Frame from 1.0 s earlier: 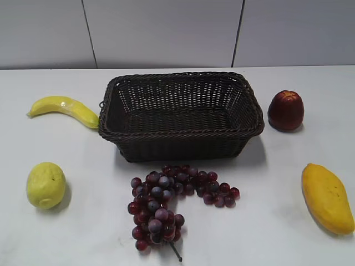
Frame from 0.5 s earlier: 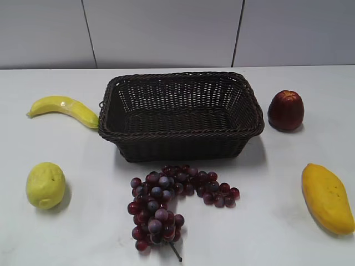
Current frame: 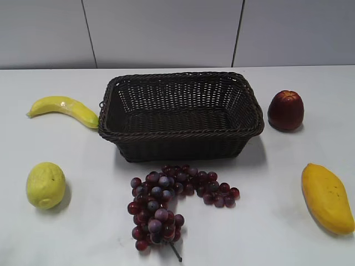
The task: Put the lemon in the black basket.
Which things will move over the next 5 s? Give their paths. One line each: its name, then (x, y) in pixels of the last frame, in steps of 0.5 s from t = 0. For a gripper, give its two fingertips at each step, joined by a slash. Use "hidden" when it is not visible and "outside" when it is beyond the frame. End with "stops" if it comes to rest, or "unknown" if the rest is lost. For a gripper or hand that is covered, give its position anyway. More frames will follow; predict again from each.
yellow lemon: (46, 185) (46, 185) (41, 186) (34, 187) (60, 176) (112, 155) (163, 134) (202, 125) (210, 126) stops
robot's left gripper: outside outside/(29, 174) (21, 174)/(55, 167) (27, 188)/(57, 182) (27, 144)/(55, 140) (98, 42)/(124, 36) (153, 99)/(178, 98) (153, 74)/(181, 74) (93, 25)/(124, 30) outside/(27, 77) outside

